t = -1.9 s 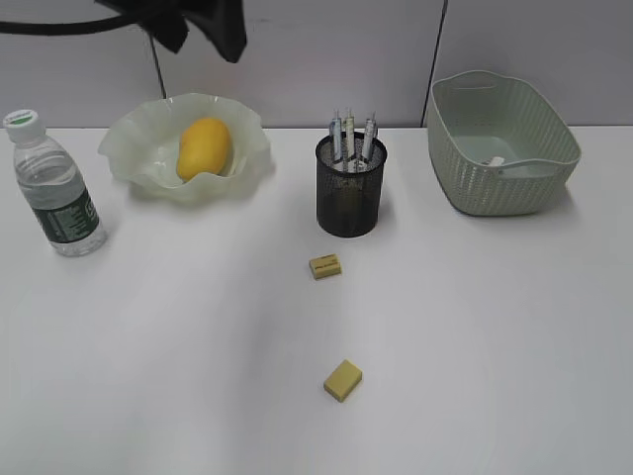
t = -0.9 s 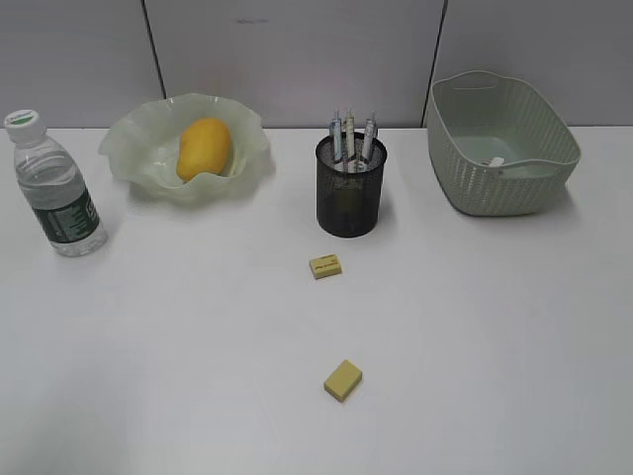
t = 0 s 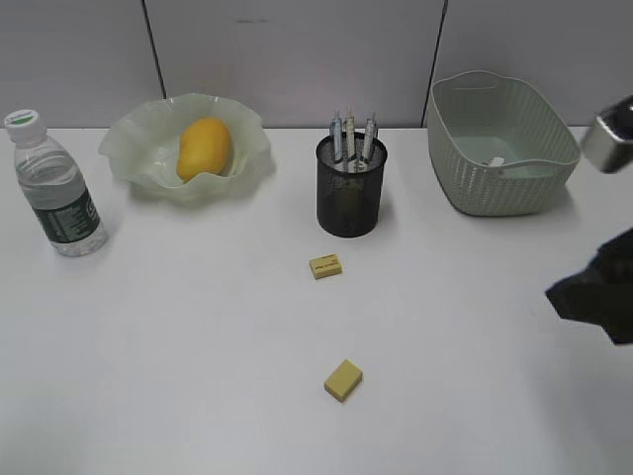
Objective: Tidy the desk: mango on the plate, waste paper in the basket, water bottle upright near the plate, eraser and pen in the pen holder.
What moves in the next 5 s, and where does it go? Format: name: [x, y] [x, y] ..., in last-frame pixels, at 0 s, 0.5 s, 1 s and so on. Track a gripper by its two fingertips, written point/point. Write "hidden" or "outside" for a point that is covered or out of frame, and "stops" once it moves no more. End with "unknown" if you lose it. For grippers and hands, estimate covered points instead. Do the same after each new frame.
plain yellow eraser: [343, 380] [343, 380] hidden hidden hidden hidden hidden hidden hidden hidden [360, 141]
robot's right gripper: [570, 304]/[615, 266] [417, 300]/[456, 262] [340, 389]/[378, 349] [313, 401]/[358, 356] [324, 415]/[365, 368] [329, 404]/[355, 374] [334, 403]/[354, 378] [305, 328]/[329, 307] [356, 135]/[382, 125] [354, 125]/[378, 118] [342, 156]/[367, 148]

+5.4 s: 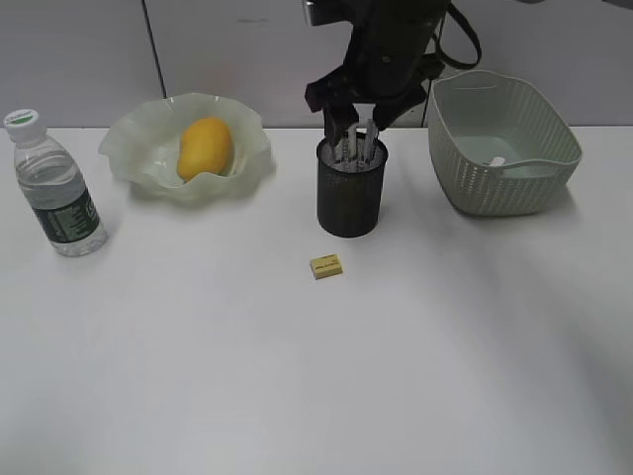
robot's left gripper: outside outside outside outside outside [81, 219]/[127, 236] [212, 188]/[253, 199] [263, 205]/[295, 231] [303, 214]/[327, 245] [309, 244]/[330, 274] [318, 243]/[338, 272]
robot's right gripper: [334, 136]/[377, 124] [361, 76]/[409, 61] [425, 124]/[475, 104] [523, 230]/[577, 201] [606, 321]/outside outside outside outside outside outside outside

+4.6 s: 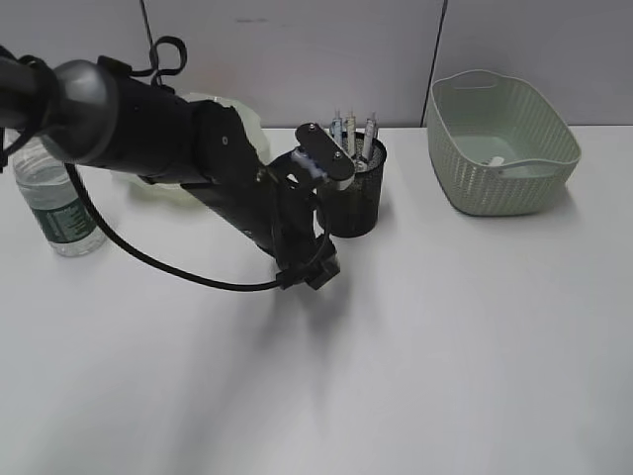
yellow eraser with black print: hidden hidden hidden hidden hidden [335, 154] hidden [353, 164] stops
robot's left gripper: [308, 242]/[330, 272] [318, 247]/[338, 276] [325, 260]/[334, 273] [325, 260]/[335, 271] [330, 207]/[342, 217] [346, 82]/[361, 89] [347, 118]/[361, 123] [337, 114]/[373, 125] [332, 102]/[371, 115] [176, 170]/[221, 191] [50, 207]/[98, 235]

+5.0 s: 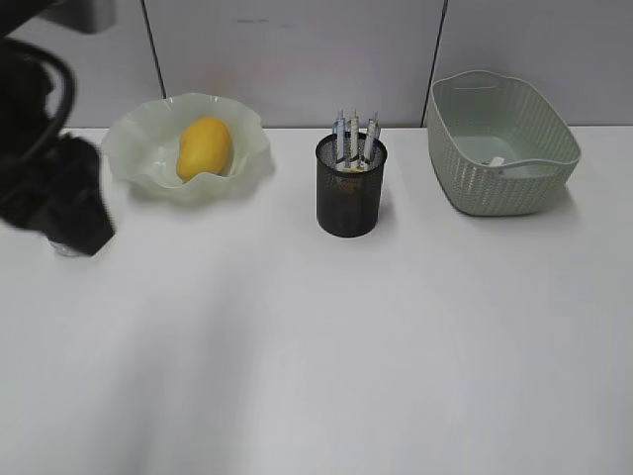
robot's left gripper: [50, 207]/[98, 235] outside outside stops

